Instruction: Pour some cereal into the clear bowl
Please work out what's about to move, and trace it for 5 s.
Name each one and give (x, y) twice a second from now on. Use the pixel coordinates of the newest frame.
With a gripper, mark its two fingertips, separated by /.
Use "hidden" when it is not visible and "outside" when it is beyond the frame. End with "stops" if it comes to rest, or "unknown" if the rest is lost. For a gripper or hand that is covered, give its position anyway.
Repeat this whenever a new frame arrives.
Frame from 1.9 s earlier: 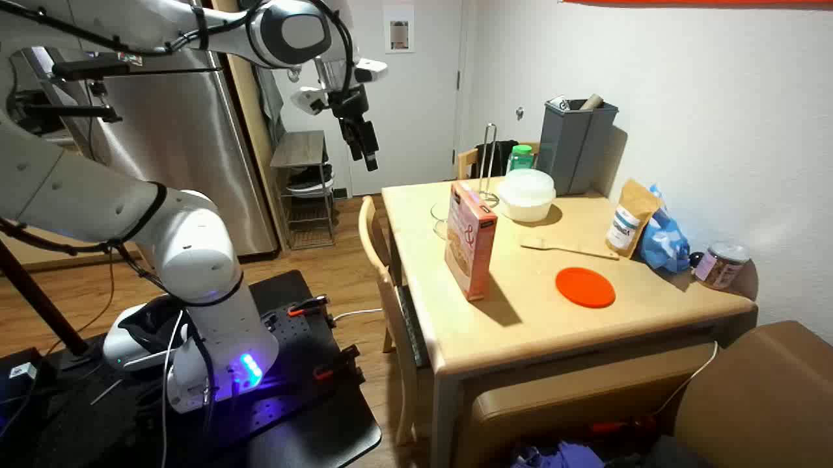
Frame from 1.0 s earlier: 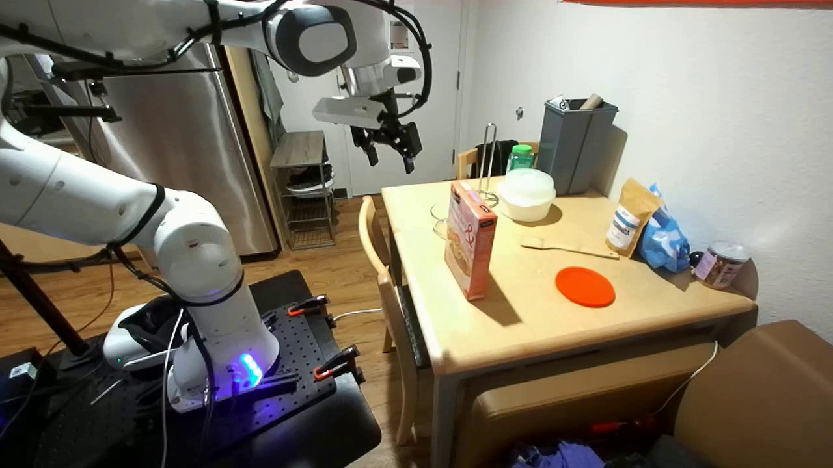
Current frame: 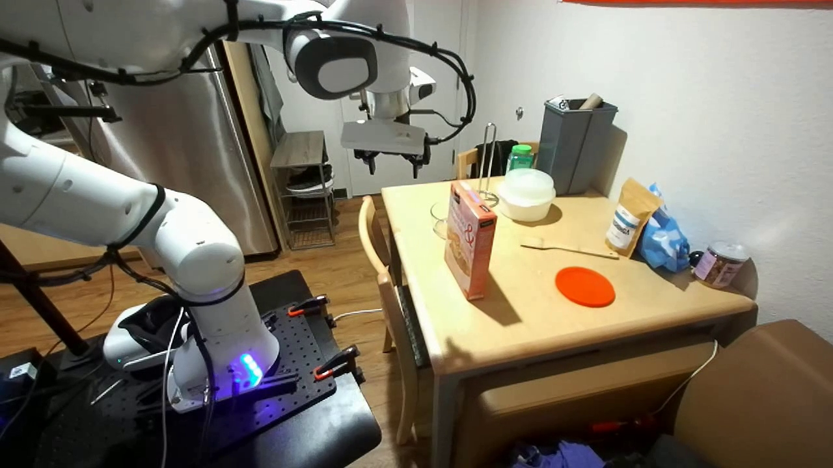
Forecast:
gripper: (415, 175)/(376, 172) (421, 176)/(382, 176) (422, 176)/(384, 175) (450, 179)/(412, 179) (479, 186)/(441, 186) (480, 196)/(443, 196) (517, 212)/(478, 211) (510, 217)/(474, 218) (504, 217)/(472, 217) (511, 210)/(480, 210) (514, 217)/(483, 215)

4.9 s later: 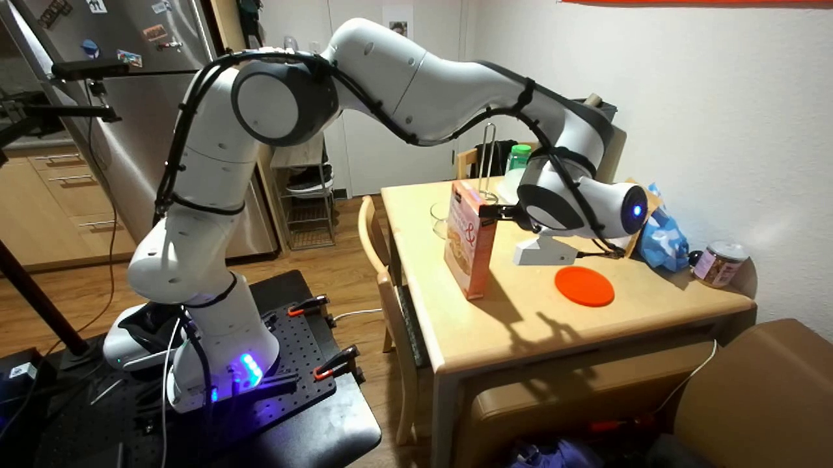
gripper: (512, 217)/(481, 215) (517, 216)/(485, 214) (520, 211)/(488, 209) (509, 211)/(475, 207) (491, 221)/(458, 217) (504, 228)/(469, 224) (508, 231)/(473, 227) (510, 226)/(477, 224) stops

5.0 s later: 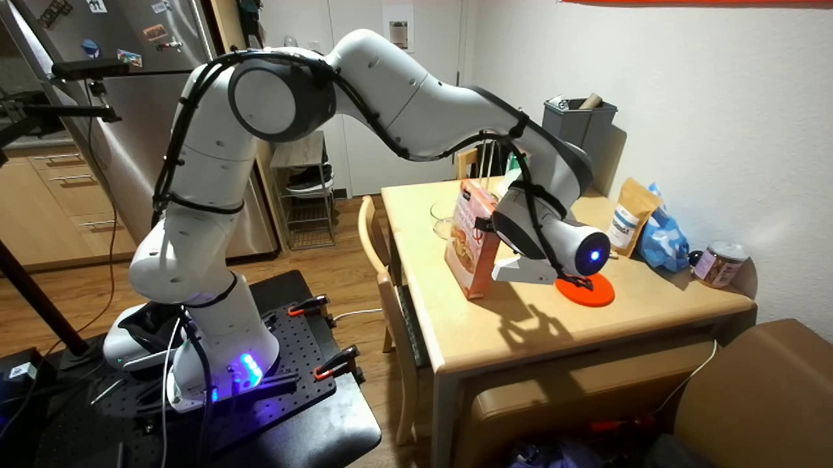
pink cereal box: (474, 239) (476, 239) (478, 239) (481, 235) (483, 222) (495, 216) (509, 211) (515, 209) (518, 206) (523, 199) (525, 193)
gripper: (509, 227)/(480, 223) (505, 222)/(486, 221) (502, 220)/(488, 219) (504, 210)/(490, 211) (497, 184)/(484, 188) (501, 178)/(489, 183) (512, 169)/(500, 174) (512, 170)/(502, 175) (504, 167)/(495, 172) (506, 160)/(498, 166) (503, 155)/(496, 161)

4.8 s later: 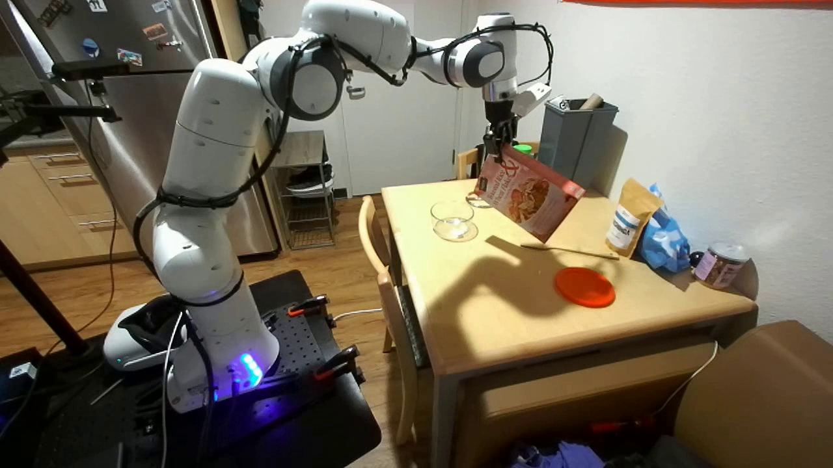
pink cereal box: (527, 194) (522, 193) (517, 193) (511, 195) (507, 195) (506, 191) (510, 182) (512, 177) (510, 186) (508, 195) (507, 204)
gripper: (506, 156)/(499, 163) (499, 156)/(493, 163) (490, 162)/(485, 169) (481, 166)/(477, 173) (476, 169)/(472, 176) (480, 159)/(475, 166) (497, 145)/(488, 153) (508, 133)/(496, 139) (520, 146)/(506, 149) (528, 164)/(514, 165) (527, 180)/(514, 181)

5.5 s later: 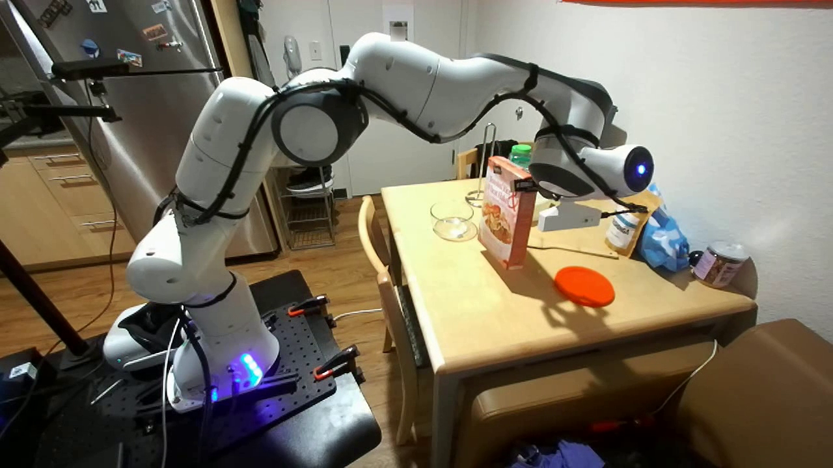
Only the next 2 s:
pink cereal box: (508, 212) (502, 218) (498, 230) stops
gripper: (527, 188)/(514, 189) (523, 197)/(510, 198) (520, 210)/(508, 212) (520, 213)/(507, 214) (529, 210)/(503, 212)

